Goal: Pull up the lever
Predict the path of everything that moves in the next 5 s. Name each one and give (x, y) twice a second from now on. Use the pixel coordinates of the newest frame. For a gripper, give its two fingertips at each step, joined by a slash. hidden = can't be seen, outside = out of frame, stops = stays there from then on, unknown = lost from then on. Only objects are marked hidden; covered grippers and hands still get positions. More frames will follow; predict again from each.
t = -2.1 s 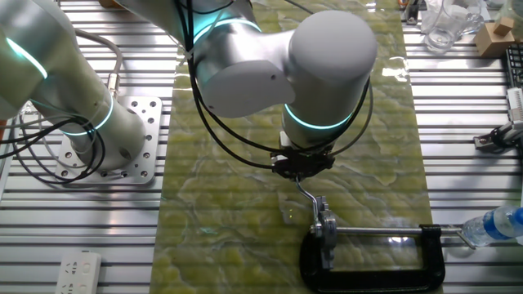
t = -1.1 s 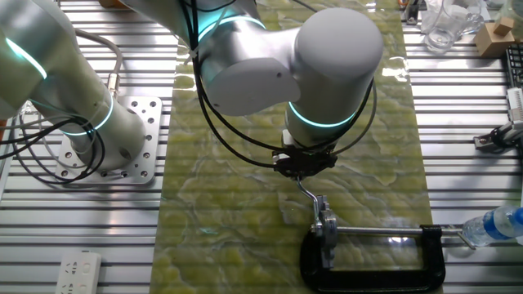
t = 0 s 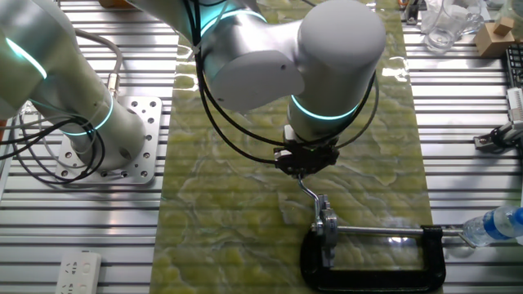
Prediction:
metal lever with dark red knob: (312, 203) (312, 198) (313, 194) (313, 192) (313, 193) stops
gripper: (297, 175)/(301, 175) (299, 172)/(303, 172) (301, 165)/(305, 165) (301, 164)/(306, 163) (301, 167)/(305, 166) (301, 168)/(306, 168) stops

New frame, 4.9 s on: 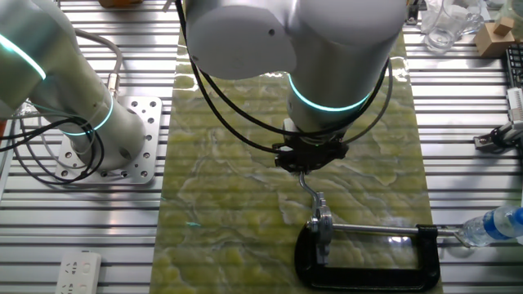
gripper: (301, 171)/(306, 171) (301, 171)/(306, 171) (302, 170)/(307, 170) (302, 171)/(306, 170) (302, 171)/(306, 171) (300, 175)/(305, 175) (300, 180)/(305, 179) (301, 179)/(304, 178) (305, 174)/(305, 174) (301, 160)/(301, 160) (304, 134)/(304, 134)

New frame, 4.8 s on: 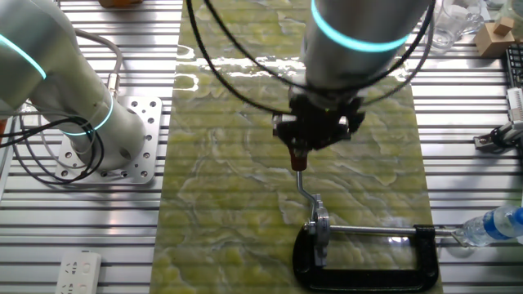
metal lever with dark red knob: (309, 198) (309, 198) (309, 198) (309, 198) (309, 200) (309, 202) (310, 204) (310, 207) (311, 210) (312, 214) (312, 216)
gripper: (303, 149)/(303, 149) (308, 121)/(308, 121) (310, 116)/(310, 116) (312, 129)/(312, 129) (305, 135)/(305, 135) (305, 138)/(305, 138) (302, 143)/(302, 143) (299, 150)/(299, 150) (299, 158)/(299, 158) (298, 166)/(298, 166) (294, 173)/(294, 173)

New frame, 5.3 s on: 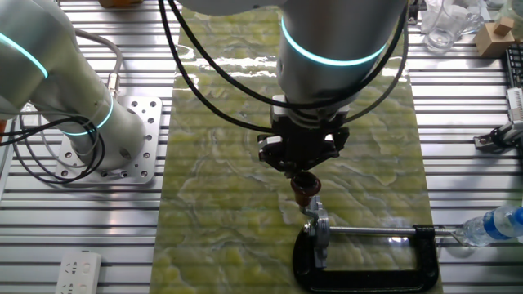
gripper: (293, 175)/(293, 175) (293, 180)/(293, 180) (295, 180)/(295, 180) (305, 178)/(305, 178) (304, 178)/(304, 178) (305, 178)/(305, 178) (306, 177)/(306, 177) (305, 179)/(305, 179) (303, 181)/(303, 181) (303, 182)/(303, 182) (312, 167)/(312, 167)

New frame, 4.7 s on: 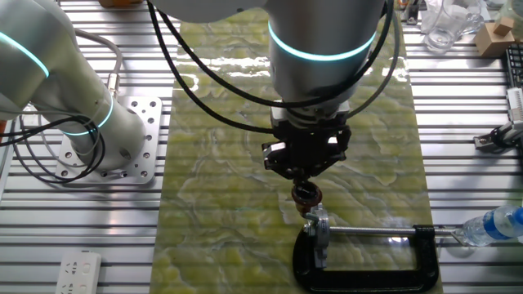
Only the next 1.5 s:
gripper: (303, 182)/(303, 182) (314, 160)/(314, 160) (322, 136)/(322, 136) (323, 126)/(323, 126)

